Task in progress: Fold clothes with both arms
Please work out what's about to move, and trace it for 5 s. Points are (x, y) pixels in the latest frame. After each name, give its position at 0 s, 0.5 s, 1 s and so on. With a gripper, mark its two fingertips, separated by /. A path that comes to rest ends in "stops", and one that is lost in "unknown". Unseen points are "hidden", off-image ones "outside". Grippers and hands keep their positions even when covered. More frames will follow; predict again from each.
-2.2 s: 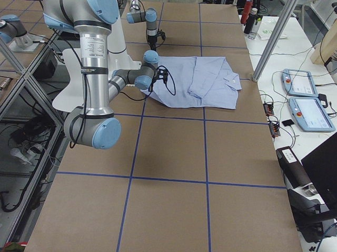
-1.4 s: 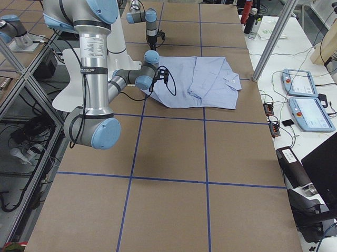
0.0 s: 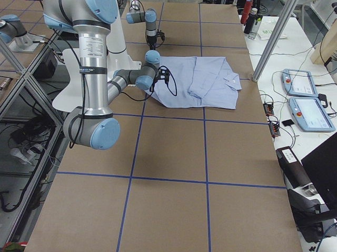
light blue shirt: (193, 81) (193, 81) (193, 81) (194, 81) (194, 81) (195, 81) (195, 81) (196, 81) (197, 81) (198, 81) (200, 81)
robot's left gripper: (152, 56)/(153, 58) (152, 56)/(153, 58) (153, 57)/(153, 57) (153, 54)/(153, 54) (158, 51)/(158, 51) (161, 49)/(161, 49) (162, 48)/(162, 48) (164, 47)/(164, 47) (164, 47)/(164, 47) (163, 46)/(163, 46) (170, 43)/(170, 43)
robot's right gripper: (152, 90)/(152, 90) (152, 90)/(152, 90) (152, 90)/(152, 90) (155, 90)/(155, 90) (159, 89)/(159, 89) (160, 90)/(160, 90) (162, 90)/(162, 90) (163, 90)/(163, 90) (164, 90)/(164, 91) (165, 91)/(165, 91) (173, 91)/(173, 91)

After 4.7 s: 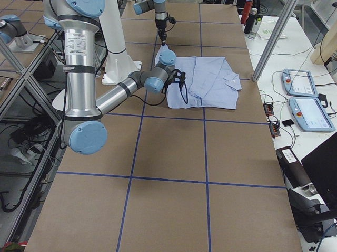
light blue shirt: (198, 81) (202, 81) (206, 80) (208, 80) (210, 80) (211, 80) (212, 80) stops
robot's left gripper: (164, 45)/(164, 45) (175, 41)/(175, 41) (186, 42)/(186, 42) (198, 36)/(198, 36) (207, 38)/(207, 38) (212, 42)/(212, 42) (217, 39)/(217, 39) (220, 40)/(220, 40) (222, 44)/(222, 44) (222, 47)/(223, 47) (222, 48)/(223, 48)
robot's right gripper: (167, 91)/(167, 91) (178, 90)/(178, 91) (189, 87)/(189, 87) (203, 86)/(202, 86) (215, 85)/(215, 85) (222, 83)/(222, 83) (226, 83)/(226, 83) (230, 84)/(230, 84) (231, 90)/(231, 90) (231, 94)/(231, 94) (231, 95)/(231, 95)

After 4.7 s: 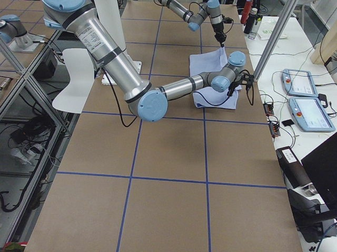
light blue shirt: (213, 81) (214, 82) (214, 83) (214, 83) (214, 83) (214, 83) (214, 83) (209, 85) (196, 90) (178, 94) (166, 96)
robot's left gripper: (222, 48)/(223, 48) (223, 48)/(223, 48) (222, 47)/(223, 48) (221, 45)/(225, 46) (221, 44)/(225, 45) (221, 44)/(225, 45) (221, 44)/(225, 45) (220, 43)/(223, 43) (219, 42)/(222, 42) (219, 41)/(221, 41) (216, 41)/(219, 41)
robot's right gripper: (231, 95)/(231, 95) (231, 94)/(231, 94) (232, 90)/(230, 97) (225, 86)/(222, 97) (206, 92)/(203, 104) (198, 97)/(195, 107) (196, 101)/(195, 107) (187, 104)/(187, 105) (164, 100)/(164, 101) (138, 92)/(138, 92) (126, 88)/(126, 88)

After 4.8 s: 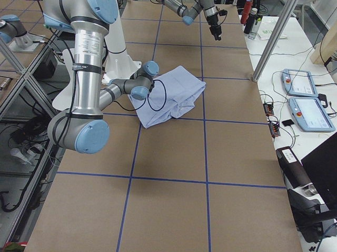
light blue shirt: (166, 96) (166, 96) (166, 96) (166, 96) (166, 96) (166, 96) (166, 96) (166, 96) (171, 93) (177, 88) (183, 84)
robot's left gripper: (217, 41)/(220, 41) (208, 44)/(211, 45) (187, 57)/(189, 58) (182, 63)/(184, 65) (180, 66)/(183, 68) (180, 66)/(182, 68) (180, 67)/(182, 68) (180, 67)/(182, 69) (180, 68)/(181, 68) (188, 65)/(188, 65) (208, 61)/(208, 61)
robot's right gripper: (127, 88)/(127, 88) (135, 83)/(132, 89) (165, 65)/(160, 78) (174, 59)/(170, 73) (175, 58)/(171, 72) (176, 59)/(171, 72) (176, 59)/(171, 73) (176, 60)/(171, 73) (176, 60)/(171, 73) (180, 58)/(175, 72) (181, 57)/(177, 72)

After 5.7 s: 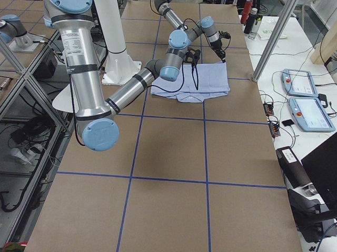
robot's left gripper: (224, 63)/(224, 63) (225, 62)/(227, 62) (221, 55)/(225, 56) (213, 51)/(216, 52) (211, 50)/(214, 51) stops
robot's right gripper: (182, 56)/(177, 71) (184, 61)/(179, 75) (184, 71)/(180, 84) (183, 73)/(182, 83) (184, 78)/(186, 86) (186, 83)/(188, 90) (186, 86)/(189, 93) (186, 86)/(189, 93) (186, 88)/(189, 94) (188, 89)/(192, 95) (191, 94)/(195, 100)

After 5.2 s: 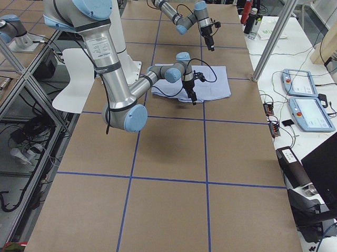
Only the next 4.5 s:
robot's left gripper: (210, 51)/(213, 51) (210, 50)/(213, 51) (204, 51)/(206, 52) (182, 54)/(185, 56) (166, 61)/(169, 64) (161, 63)/(164, 67) (158, 64)/(160, 68) stops
robot's right gripper: (190, 99)/(194, 106) (188, 95)/(193, 103) (182, 83)/(185, 93) (178, 77)/(178, 88) (174, 73)/(174, 83) (173, 71)/(173, 82) stops

